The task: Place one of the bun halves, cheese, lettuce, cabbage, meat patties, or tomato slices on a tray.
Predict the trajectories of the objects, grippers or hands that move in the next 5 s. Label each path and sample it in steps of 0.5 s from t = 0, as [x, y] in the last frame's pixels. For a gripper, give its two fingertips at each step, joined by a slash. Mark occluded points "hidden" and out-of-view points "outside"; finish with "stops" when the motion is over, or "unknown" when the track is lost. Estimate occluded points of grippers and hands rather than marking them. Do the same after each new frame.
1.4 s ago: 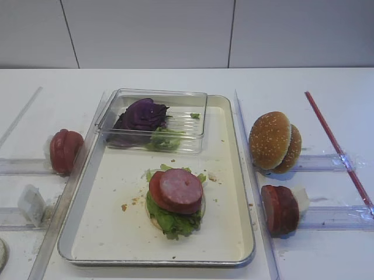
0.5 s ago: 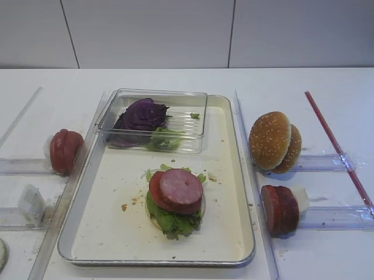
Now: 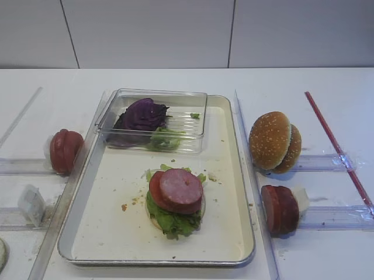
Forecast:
purple cabbage leaf: [141, 117] [141, 117] [141, 117] [141, 117] [141, 117] [141, 117] [141, 117] [141, 118] [143, 119] [144, 116] [142, 109]
robot's left gripper: outside outside outside outside outside/[24, 73] [85, 90]/[113, 94] [117, 110]/[141, 115] [135, 114]/[158, 118] [141, 118]/[154, 121] [145, 117]/[147, 118] [144, 108]/[145, 108]

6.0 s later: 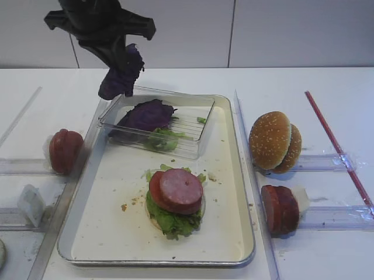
purple cabbage leaf: [122, 72] [128, 101] [151, 143] [162, 163] [166, 173] [169, 180] [173, 181] [177, 182] stops
robot's left gripper: [123, 67]/[124, 67] [115, 92]/[116, 92] [164, 137]/[165, 138] [163, 160]/[164, 160] [172, 168]/[173, 168] [171, 176]/[172, 176] [171, 176]/[178, 178] [163, 172]/[186, 182] [163, 172]/[186, 182] [156, 173]/[179, 183] [156, 163]/[180, 172]

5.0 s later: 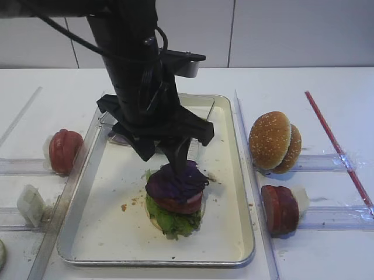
robot's left gripper: [156, 162]/[180, 171] [141, 129]/[166, 139] [40, 107]/[67, 112] outside outside outside stops

